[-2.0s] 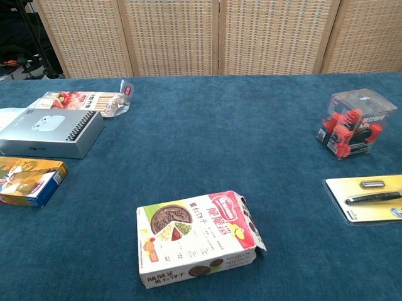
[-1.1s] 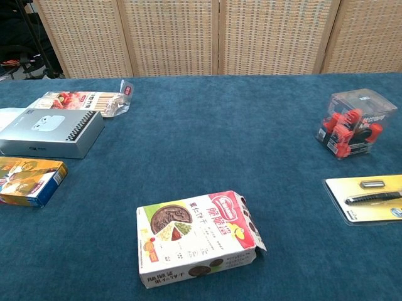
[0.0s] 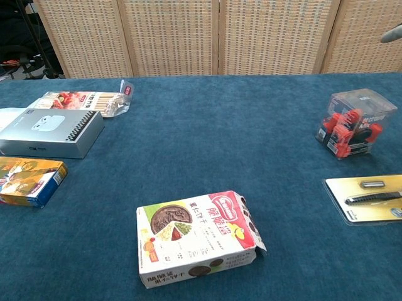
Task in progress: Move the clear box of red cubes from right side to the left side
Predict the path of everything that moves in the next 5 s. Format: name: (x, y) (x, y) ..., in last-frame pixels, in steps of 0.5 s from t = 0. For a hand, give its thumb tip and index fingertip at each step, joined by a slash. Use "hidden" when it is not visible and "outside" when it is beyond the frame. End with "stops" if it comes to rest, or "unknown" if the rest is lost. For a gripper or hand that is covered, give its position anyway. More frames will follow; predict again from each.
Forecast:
clear box of red capsules: (355, 123) (355, 123) (355, 123) (359, 126) (361, 127) (340, 116) (281, 108) (210, 115) (193, 125) (200, 126) (196, 125)
right robot hand: (401, 98)/(381, 41) (375, 115)/(345, 61) (374, 130)/(344, 79) (370, 134)/(349, 97) (366, 132)/(351, 101) (344, 122)/(330, 90) (284, 112)/(269, 80) (210, 119)/(197, 87) (195, 132)/(182, 100) (217, 131)/(200, 94) (246, 113)/(222, 65)

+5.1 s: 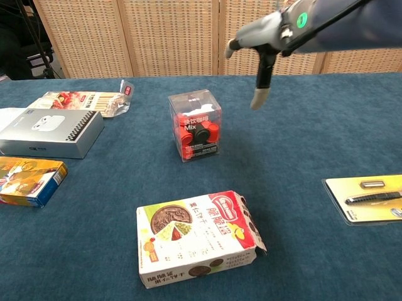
clear box of red capsules: (195, 125) (195, 125) (195, 125) (195, 125) (195, 125) (195, 125) (195, 125) (195, 125) (194, 123) (190, 120) (167, 98)
left robot hand: outside outside outside (8, 105)/(31, 45) (103, 97)/(116, 55) (168, 107)/(179, 67) (183, 119)/(189, 77) (193, 127)/(198, 84) (193, 127)/(197, 88) (188, 122)/(191, 88) (166, 101)/(168, 66)
right robot hand: (254, 108)/(227, 57) (367, 104)/(339, 33) outside outside outside outside outside outside outside outside outside

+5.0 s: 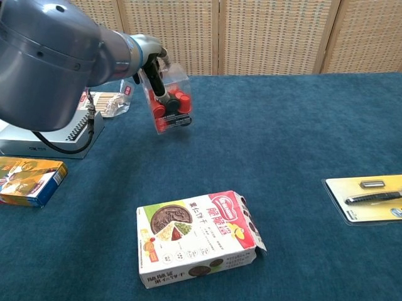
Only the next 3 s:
clear box of red capsules: (167, 98) (147, 98) (119, 112) (103, 118) (103, 124) stops
left robot hand: (166, 101)/(168, 66) (141, 98)/(156, 64) (110, 110)/(134, 77) (91, 117)/(119, 86) (92, 124)/(123, 94) (89, 132)/(129, 88) (86, 97)/(122, 44)

